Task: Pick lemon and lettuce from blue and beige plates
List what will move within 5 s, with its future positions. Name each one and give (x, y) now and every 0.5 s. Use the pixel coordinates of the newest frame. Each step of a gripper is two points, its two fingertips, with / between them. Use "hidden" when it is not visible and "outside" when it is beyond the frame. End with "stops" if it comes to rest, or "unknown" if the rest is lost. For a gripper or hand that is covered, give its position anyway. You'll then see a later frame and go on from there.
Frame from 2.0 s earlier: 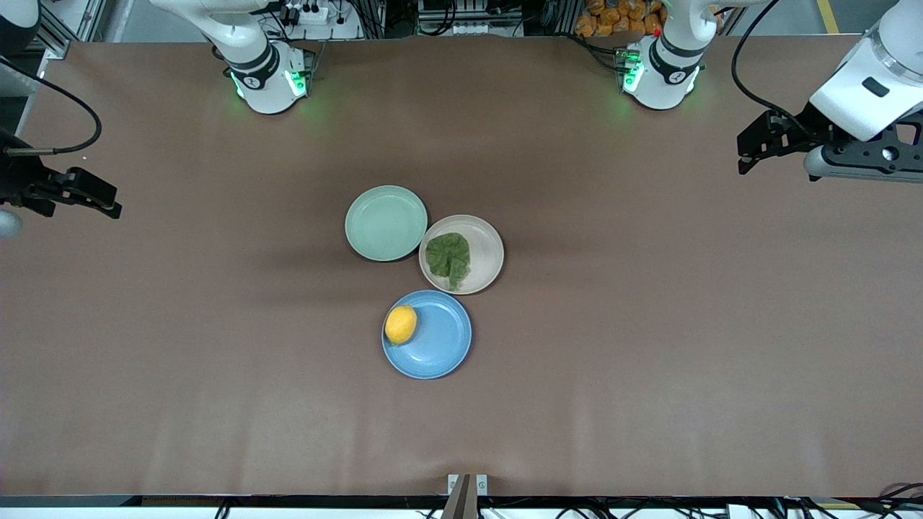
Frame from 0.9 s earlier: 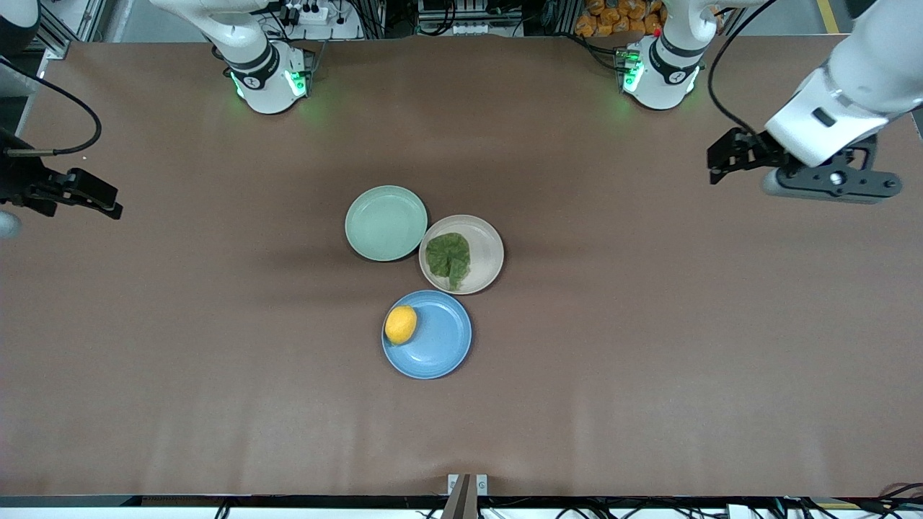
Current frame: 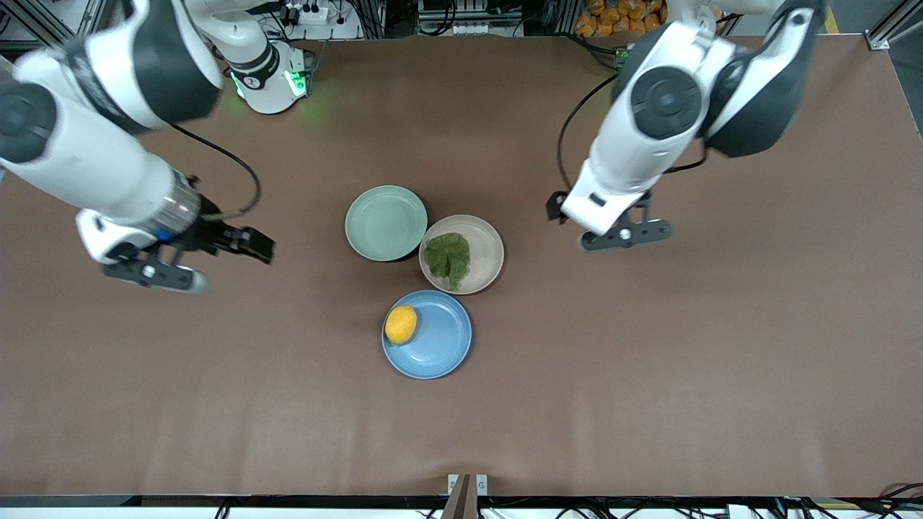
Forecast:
yellow lemon: (401, 324) (401, 324) (401, 324) (401, 324) (401, 325) (400, 327) (379, 330) (315, 325) (253, 303) (210, 291) (195, 291)
green lettuce leaf: (448, 258) (448, 258) (448, 258) (448, 258) (448, 258) (448, 258) (448, 258) (448, 258) hidden (451, 275) (479, 285)
robot's left gripper: (562, 220)/(612, 212) (503, 248)/(546, 234) (477, 266)/(514, 247) (451, 275)/(486, 257) (444, 273)/(477, 256) (439, 266)/(472, 250) (436, 266)/(468, 251) (435, 263)/(467, 249) (441, 263)/(458, 256) (445, 267)/(447, 266) (470, 279)/(472, 278)
robot's right gripper: (218, 250)/(268, 257) (286, 300)/(329, 308) (346, 327)/(383, 340) (365, 326)/(400, 340) (382, 319)/(417, 332) (392, 322)/(415, 330) (377, 321)/(401, 330) (307, 325)/(334, 332) (237, 300)/(266, 302) (190, 287)/(219, 285) (178, 294)/(206, 290)

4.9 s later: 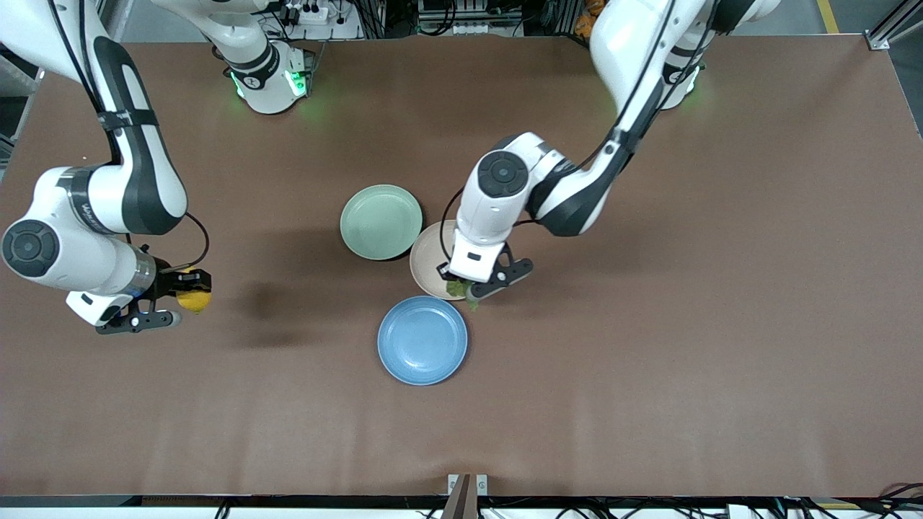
yellow lemon: (193, 291) (202, 292) (212, 293) stops
green lettuce leaf: (463, 283) (542, 297) (616, 318) (663, 330) (669, 325) (666, 320) (652, 321) (643, 317) stops
robot's left gripper: (461, 279)/(463, 278) (532, 287)/(535, 286) (611, 313)/(613, 312) (658, 326)/(660, 325) (669, 325)/(671, 324) (654, 317)/(657, 317) (643, 320)/(669, 316) (670, 316)/(712, 308) (680, 272)/(724, 263) (690, 236)/(736, 226) (726, 232)/(780, 225)
robot's right gripper: (178, 292)/(206, 288) (187, 292)/(214, 288) (199, 292)/(225, 288) (191, 292)/(227, 286) (184, 291)/(223, 285) (166, 281)/(207, 278) (136, 258)/(181, 257) (101, 241)/(151, 240) (64, 226)/(121, 225) (18, 206)/(83, 206) (13, 202)/(78, 202)

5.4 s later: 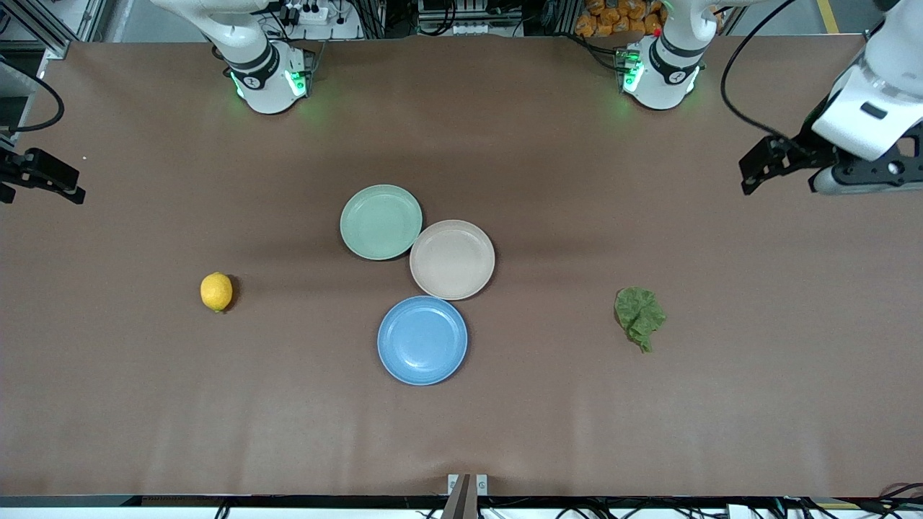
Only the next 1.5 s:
robot's left gripper: (746, 192)/(807, 188) (755, 169)/(819, 167) stops

